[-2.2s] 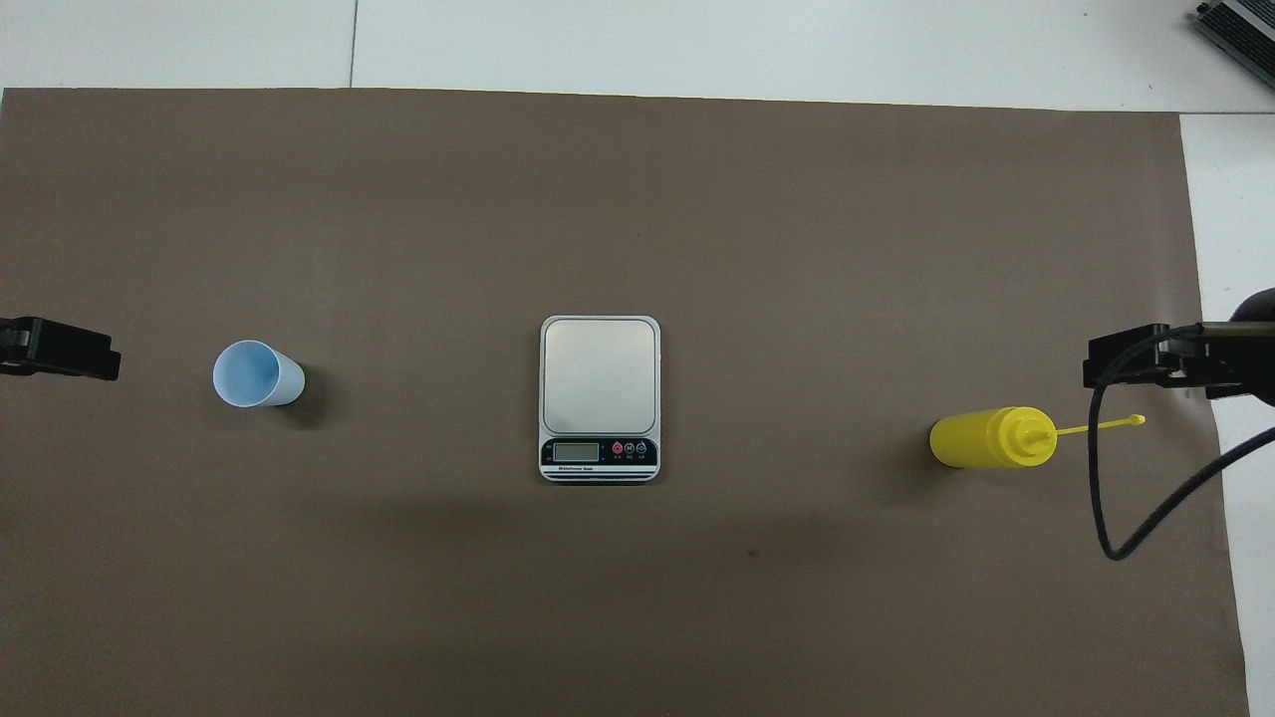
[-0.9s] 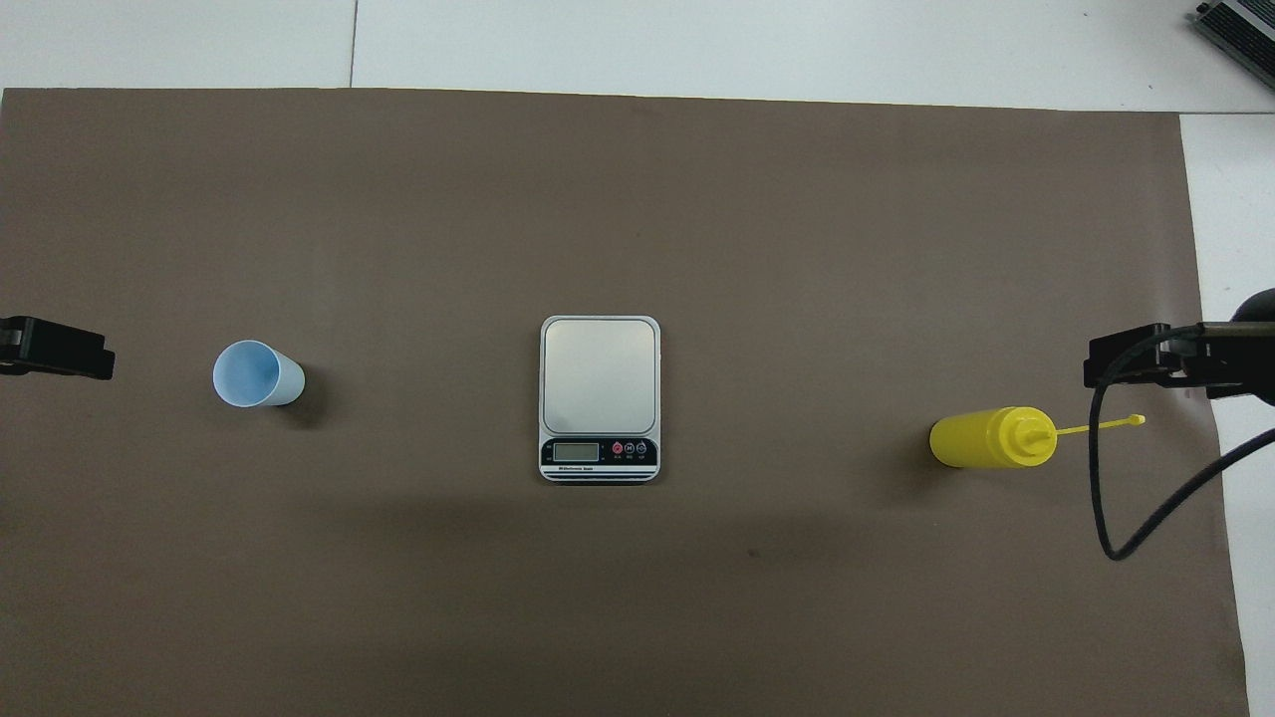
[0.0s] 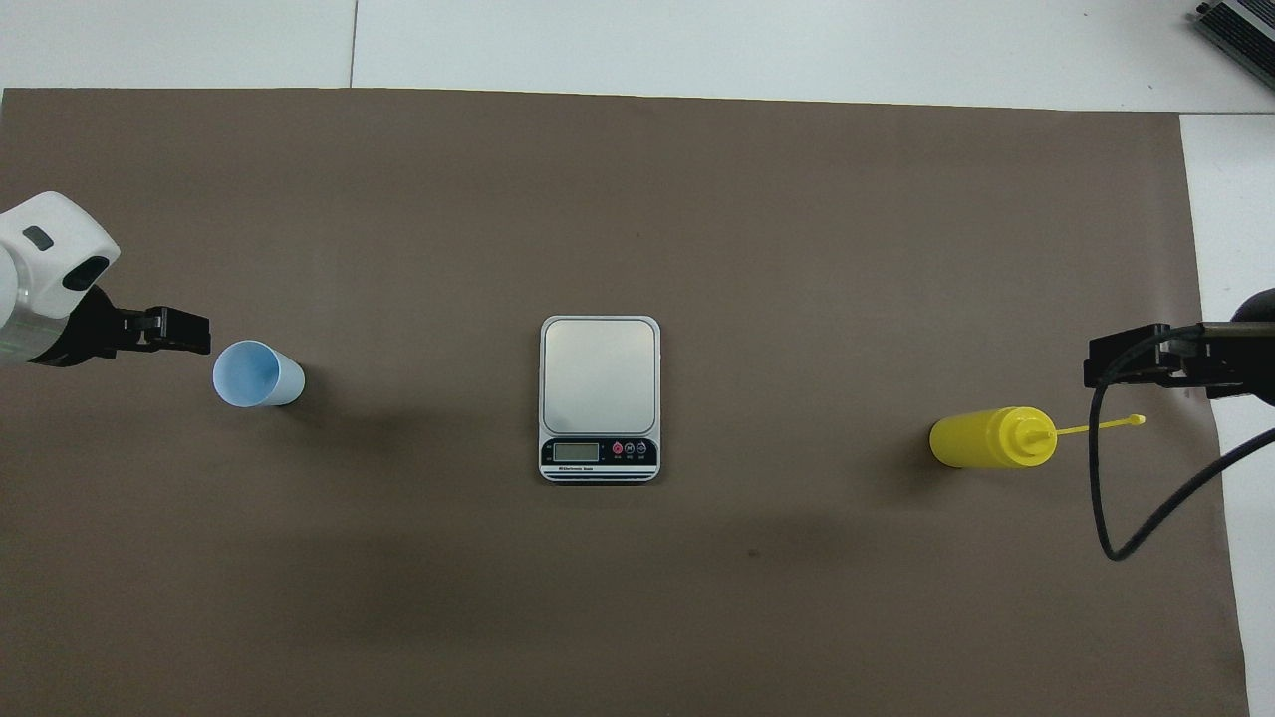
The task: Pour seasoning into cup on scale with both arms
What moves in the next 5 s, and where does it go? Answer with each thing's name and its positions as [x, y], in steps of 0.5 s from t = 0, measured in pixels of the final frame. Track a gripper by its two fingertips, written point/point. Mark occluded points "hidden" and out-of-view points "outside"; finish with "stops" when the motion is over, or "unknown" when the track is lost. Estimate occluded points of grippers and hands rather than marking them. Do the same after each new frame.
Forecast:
light blue cup: [257, 374] [257, 374] [257, 374] [259, 372] [244, 346] [278, 312] [434, 325] [572, 357] [596, 369] [599, 379] [598, 382]
robot's left gripper: [211, 341]/[124, 347] [227, 355]/[148, 365] [251, 358]/[177, 371] [242, 367]/[215, 372] [198, 337]/[195, 338] [278, 302]/[274, 303] [482, 347]/[478, 347] [541, 362]/[538, 362] [571, 376]/[568, 376] [567, 380]/[564, 381] [581, 358]/[526, 367]

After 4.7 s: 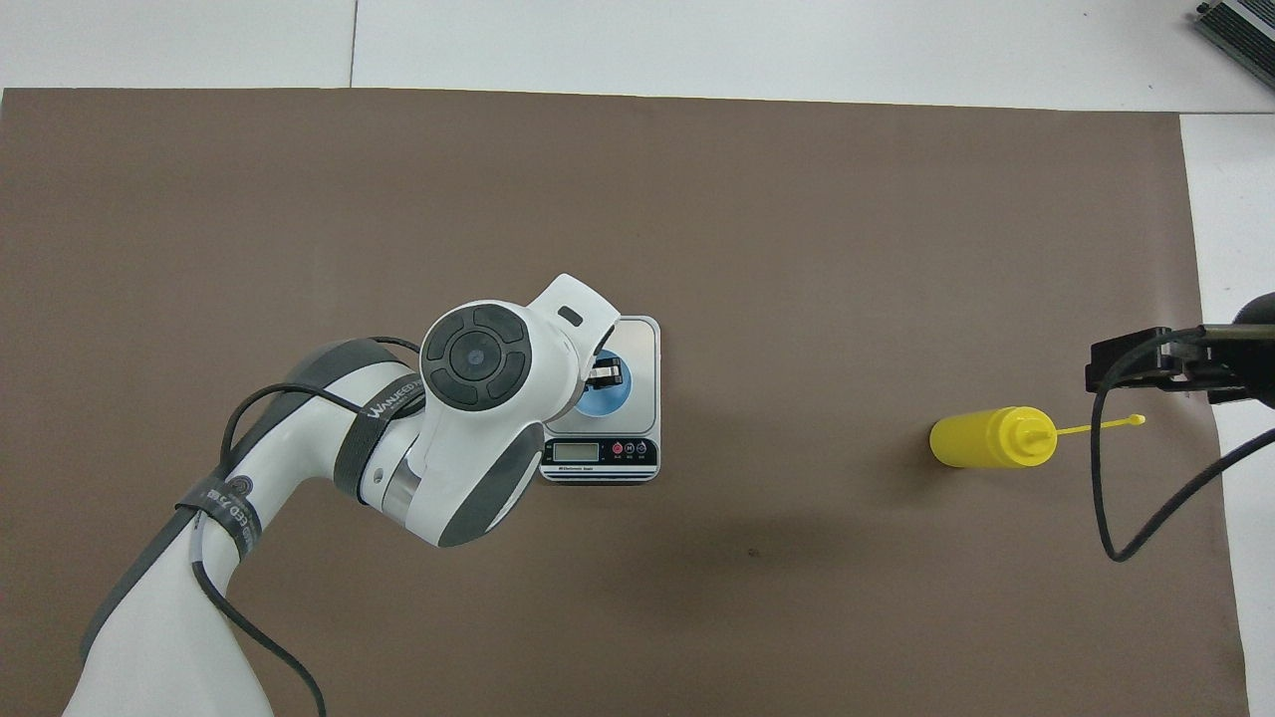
robot's left gripper: [578, 377]/[555, 381] [532, 328]/[451, 339] [373, 315]/[280, 315] [235, 327]/[133, 319] [172, 343]/[62, 327] [154, 347]/[44, 329] [160, 350]/[49, 331] [146, 350]/[33, 333] [151, 358]/[39, 341] [138, 358]/[24, 342] [134, 359]/[21, 344]
robot's right gripper: [1213, 388]/[1096, 377] [1216, 388]/[1099, 377] [1253, 389]/[1138, 380] [1266, 395]/[1167, 409] [1222, 412]/[1154, 447] [1161, 419]/[1111, 465] [1115, 428]/[1074, 483] [1065, 420]/[1031, 477] [1022, 417]/[993, 475] [977, 414]/[951, 471] [976, 406]/[950, 463]

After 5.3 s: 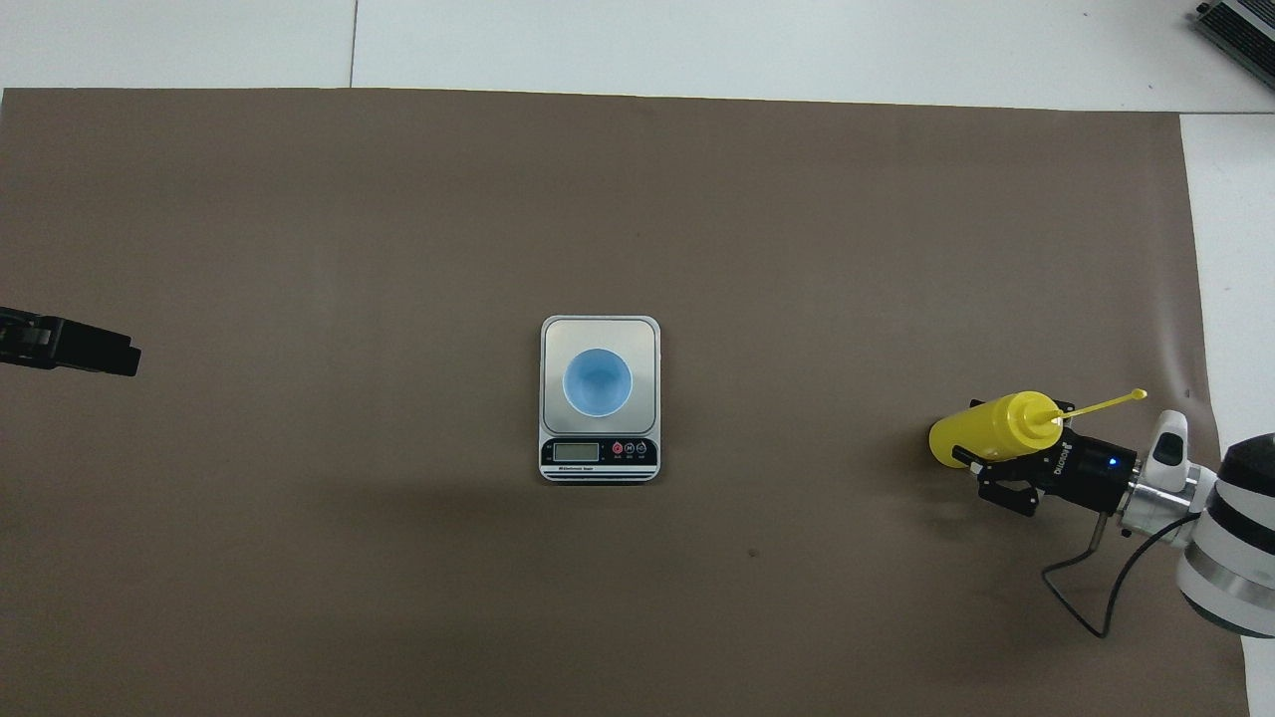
yellow squeeze bottle: [996, 428] [997, 412] [971, 367] [920, 333] [848, 322] [785, 322] [740, 324] [733, 328] [731, 331] [734, 324] [737, 316]
robot's right gripper: [969, 406]/[950, 447] [969, 392]/[952, 429] [943, 350]/[926, 389] [890, 312]/[869, 350] [832, 310]/[806, 347] [765, 320]/[737, 357] [748, 309]/[721, 350] [757, 307]/[736, 351] [762, 303]/[749, 349] [768, 290]/[761, 337] [755, 274]/[756, 321]

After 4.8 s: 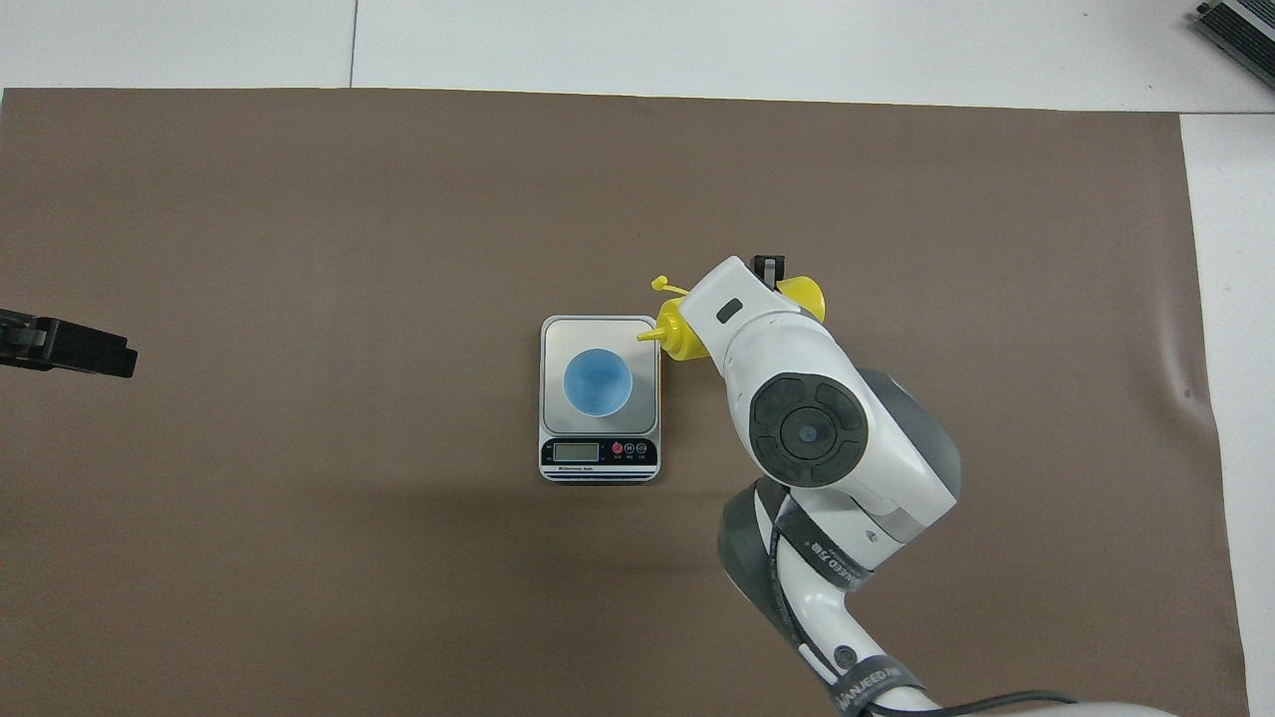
yellow squeeze bottle: [737, 319] [737, 310] [731, 306] [715, 305] [715, 297] [708, 297] [709, 297] [709, 299] [720, 308] [753, 305] [801, 295]
robot's right gripper: [758, 282]/[755, 329] [755, 272]/[758, 319] [758, 261]/[764, 307] [728, 264]/[741, 308] [724, 257]/[740, 300] [717, 258]/[736, 300] [719, 258]/[738, 299] [719, 257]/[738, 299] [741, 265]/[748, 313] [781, 265]/[775, 316] [837, 274]/[814, 323]

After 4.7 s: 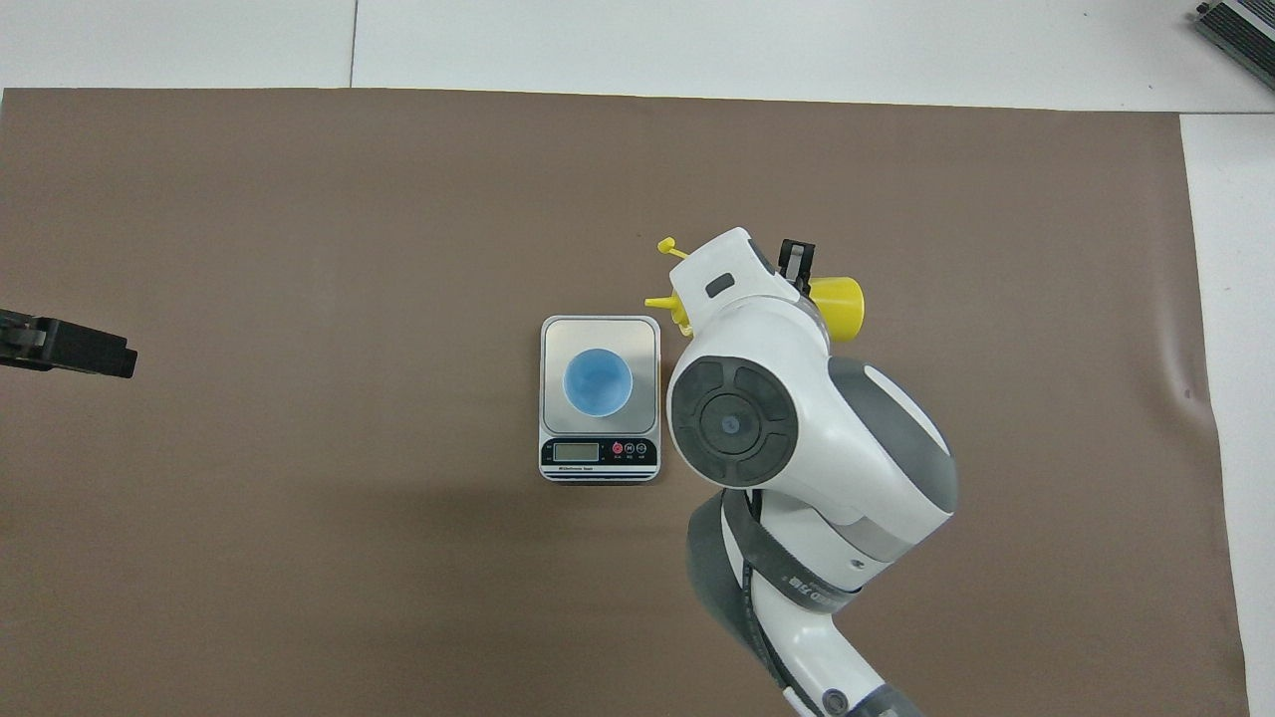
yellow squeeze bottle: [767, 307] [835, 285] [916, 283] [996, 307] [992, 309] [988, 312] [982, 320] [979, 326] stops
robot's right gripper: [798, 273]/[785, 324] [876, 271]/[847, 318] [922, 287]/[894, 328] [974, 296]/[950, 336] [987, 299]/[964, 336] [960, 291]/[937, 327] [959, 299]/[937, 335] [955, 308]/[934, 343] [955, 308]/[934, 344] [959, 304]/[933, 350] [973, 298]/[937, 357]

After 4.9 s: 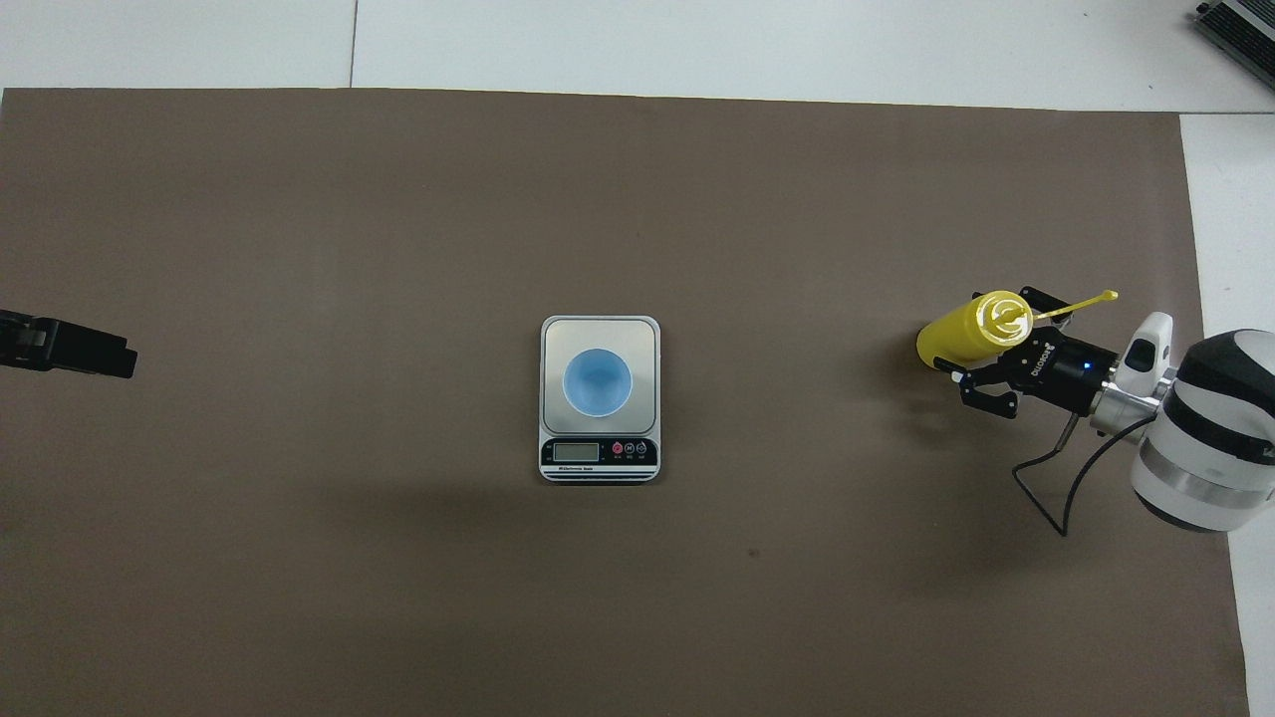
robot's right gripper: [971, 298]/[935, 357] [986, 305]/[950, 364] [1011, 330]/[981, 391] [1051, 348]/[1023, 409] [1106, 345]/[1071, 407] [1129, 328]/[1080, 386] [1136, 332]/[1056, 364] [1155, 318]/[1052, 324] [1203, 320]/[1087, 323] [1222, 330]/[1101, 327] [1206, 341]/[1088, 337]

